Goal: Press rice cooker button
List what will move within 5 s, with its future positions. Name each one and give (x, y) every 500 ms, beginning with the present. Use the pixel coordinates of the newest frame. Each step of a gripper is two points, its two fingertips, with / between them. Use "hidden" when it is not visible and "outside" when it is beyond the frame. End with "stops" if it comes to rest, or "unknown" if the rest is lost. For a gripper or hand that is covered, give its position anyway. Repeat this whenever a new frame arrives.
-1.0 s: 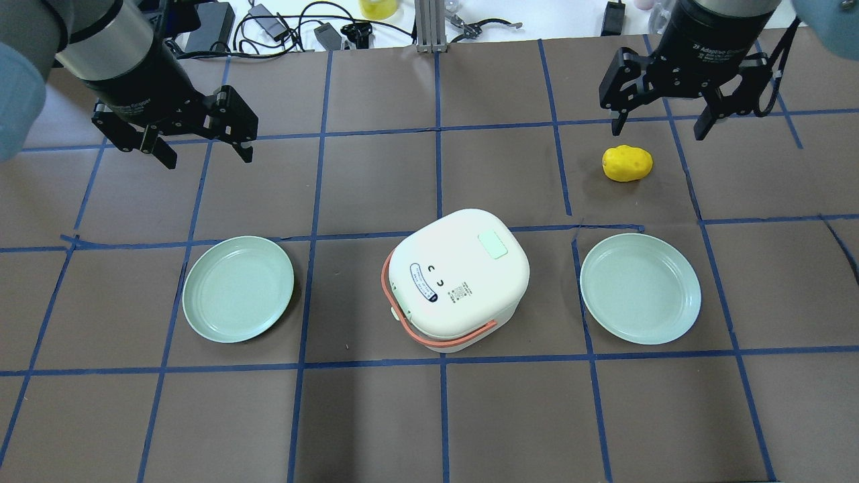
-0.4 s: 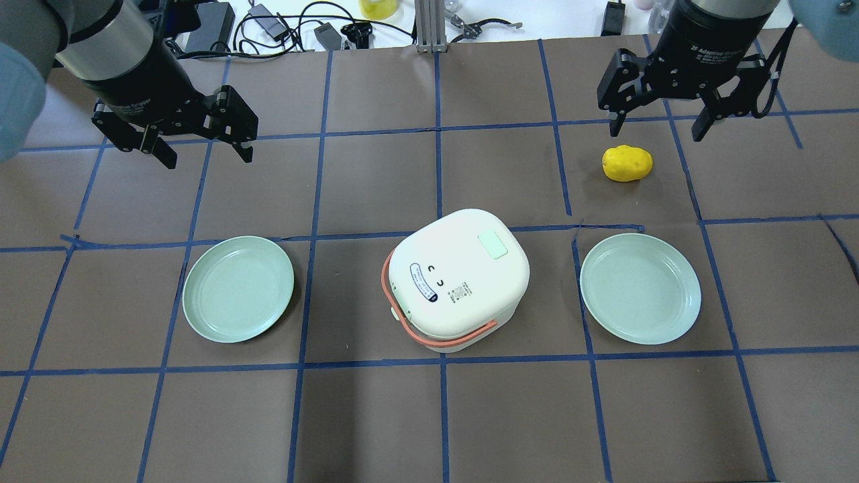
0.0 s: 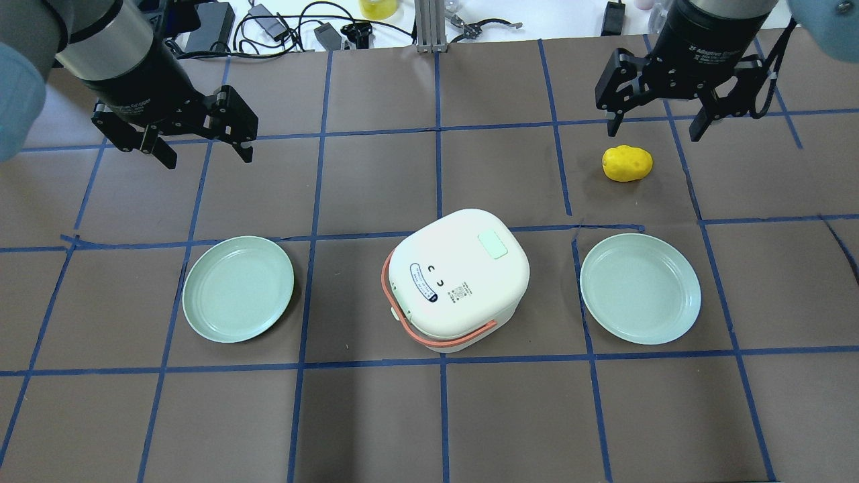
robot's right gripper: (615, 130)/(691, 135) (616, 133)/(692, 137) (614, 137)/(689, 141) (593, 141)/(667, 145) (566, 165)/(590, 166) (530, 205)/(530, 205) (506, 226)/(506, 226) (502, 241)/(502, 241) (497, 246)/(497, 246) stops

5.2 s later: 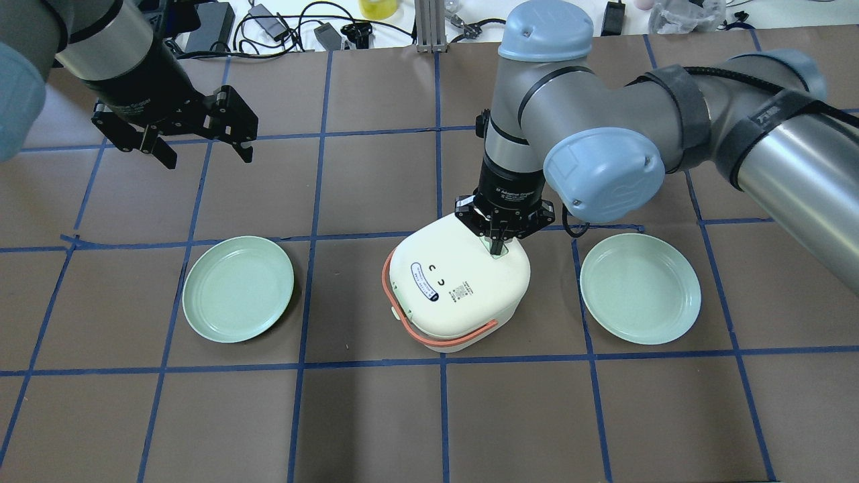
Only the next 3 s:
robot's right gripper: (497, 249)/(497, 249) (496, 246)/(496, 246) (489, 195)/(501, 197) (492, 146)/(556, 154) (552, 121)/(623, 128) (591, 121)/(663, 127) (599, 123)/(672, 128)

